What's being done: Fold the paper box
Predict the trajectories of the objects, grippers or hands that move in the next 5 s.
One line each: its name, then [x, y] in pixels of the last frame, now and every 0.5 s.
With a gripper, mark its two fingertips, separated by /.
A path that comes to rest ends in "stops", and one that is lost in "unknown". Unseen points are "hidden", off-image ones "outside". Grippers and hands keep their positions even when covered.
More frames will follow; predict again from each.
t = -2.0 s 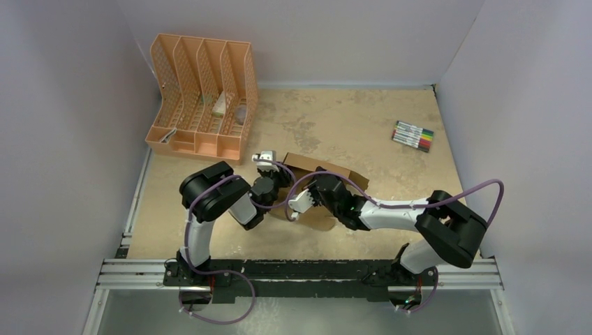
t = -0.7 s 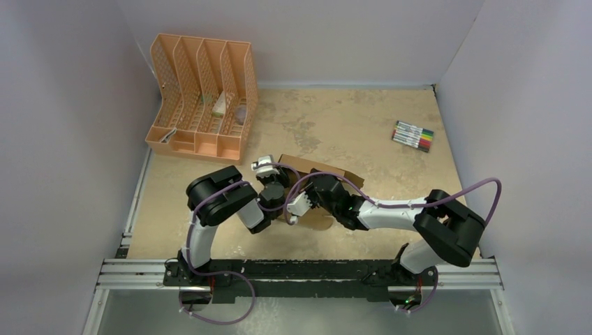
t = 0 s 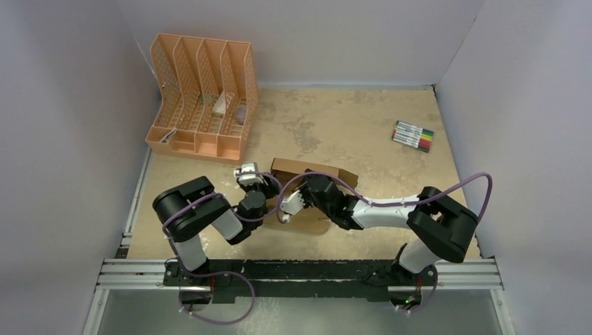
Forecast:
brown cardboard box: [307, 194] [305, 194] [302, 194] stops
robot's left gripper: [260, 173]/[274, 171] [248, 178]/[266, 174] [239, 170]/[262, 164] [246, 160]/[269, 154] [254, 168]/[276, 164] [264, 170]/[284, 166] stops
robot's right gripper: [307, 171]/[307, 171] [308, 172]/[307, 168] [309, 172]/[310, 156] [330, 163]/[341, 147] [335, 174]/[349, 160] [324, 170]/[339, 157] [336, 163]/[354, 152] [331, 172]/[345, 172] [325, 174]/[336, 177] [321, 175]/[330, 176] [319, 171]/[321, 171]

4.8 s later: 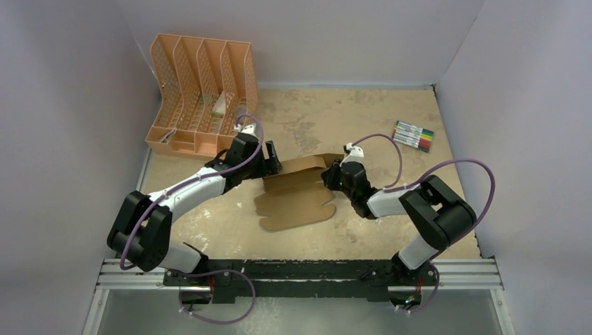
robot's right gripper: [322, 173]/[325, 174] [309, 173]/[311, 172] [314, 176]/[324, 173] [318, 180]/[331, 178] [315, 173]/[320, 171] [308, 178]/[314, 173] [319, 178]/[329, 170] [341, 153]/[354, 144] [328, 161]/[336, 150] [324, 163]/[328, 157] [320, 163]/[323, 162]

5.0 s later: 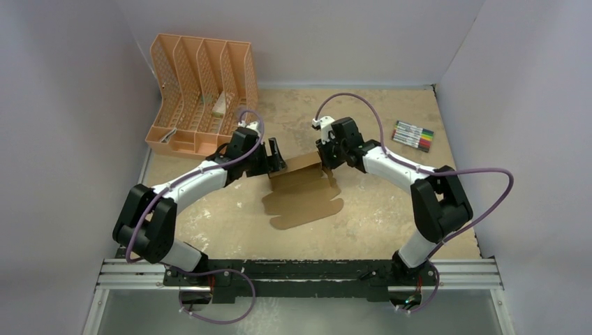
brown cardboard box: [301, 190] [299, 191] [291, 198] [290, 199] [290, 198] [290, 193] [290, 191] [290, 191] [292, 189] [290, 185] [287, 184]
robot's left gripper: [267, 170]/[286, 165] [265, 169]/[284, 164] [262, 169]/[281, 165] [260, 173]/[279, 170] [261, 172]/[279, 166] [256, 167]/[275, 161] [251, 169]/[272, 164] [256, 175]/[277, 171] [261, 175]/[280, 172] [256, 171]/[277, 169] [252, 149]/[275, 149]
robot's right gripper: [321, 163]/[323, 161] [317, 166]/[322, 164] [316, 178]/[324, 174] [318, 180]/[320, 179] [315, 171]/[316, 171] [314, 159]/[320, 158] [338, 149]/[347, 147] [326, 166]/[333, 163] [313, 180]/[320, 173] [308, 177]/[315, 168] [328, 152]/[336, 142]

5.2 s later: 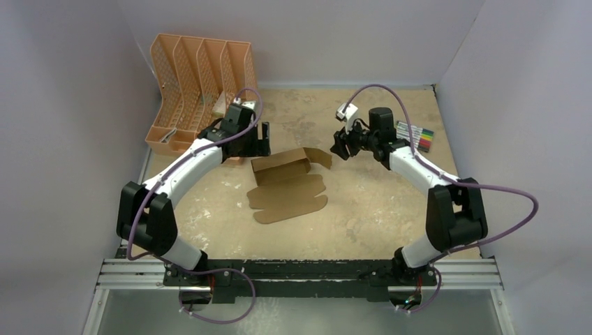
brown cardboard box: [288, 183] [284, 187] [289, 185] [294, 183] [296, 183] [299, 186] [303, 187] [304, 188] [299, 189] [293, 189] [301, 187]
robot's left gripper: [247, 152]/[269, 152] [244, 167]/[266, 164] [253, 169]/[273, 165] [256, 172]/[275, 169] [253, 160]/[273, 160] [264, 136]/[284, 135] [284, 157]/[300, 153] [286, 161]/[300, 157] stops
robot's right gripper: [331, 149]/[339, 139] [317, 162]/[322, 151] [305, 171]/[310, 160] [301, 159]/[303, 156] [301, 156]/[302, 155] [299, 158]/[300, 156] [294, 159]/[297, 154] [292, 162]/[295, 157] [293, 158]/[294, 157] [296, 161]/[297, 160] [297, 161]/[301, 160]

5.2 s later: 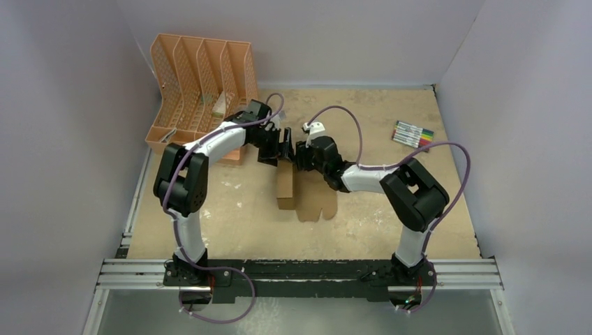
robot's left gripper: [279, 164]/[295, 161] [259, 148]/[281, 145] [268, 165]/[291, 162] [268, 173]/[285, 168] [263, 183]/[277, 176] [258, 172]/[281, 163] [258, 176]/[277, 170] [260, 178]/[273, 174] [251, 182]/[270, 171] [254, 177]/[277, 168] [260, 178]/[277, 171]
robot's right gripper: [295, 157]/[305, 154] [306, 155]/[325, 150] [324, 166]/[345, 161] [327, 169]/[348, 166] [320, 171]/[339, 170] [319, 172]/[337, 172] stops

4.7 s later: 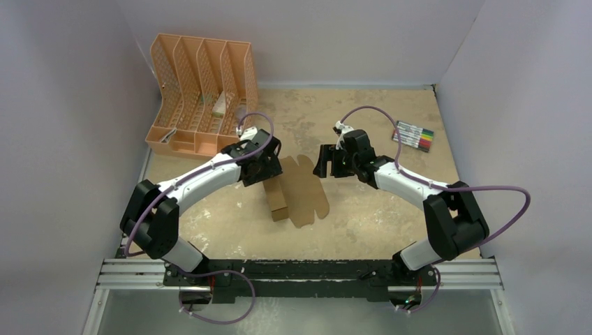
brown cardboard box: [295, 190] [295, 186] [297, 185] [300, 183] [308, 169] [311, 163] [310, 161] stops
robot's left gripper: [256, 179]/[276, 172] [261, 181]/[273, 176] [261, 181]/[271, 175] [266, 181]/[275, 175] [259, 180]/[278, 170] [252, 167]/[273, 161] [243, 165]/[266, 164] [247, 139]/[272, 144] [256, 117]/[277, 130] [267, 120]/[280, 138] [273, 125]/[282, 142]
robot's right gripper: [315, 171]/[333, 170] [315, 170]/[332, 169] [312, 168]/[329, 167] [313, 170]/[323, 169] [321, 147]/[321, 147] [321, 135]/[321, 135] [303, 147]/[305, 139] [330, 148]/[340, 132] [340, 156]/[350, 144] [342, 157]/[344, 154] [342, 155]/[342, 155]

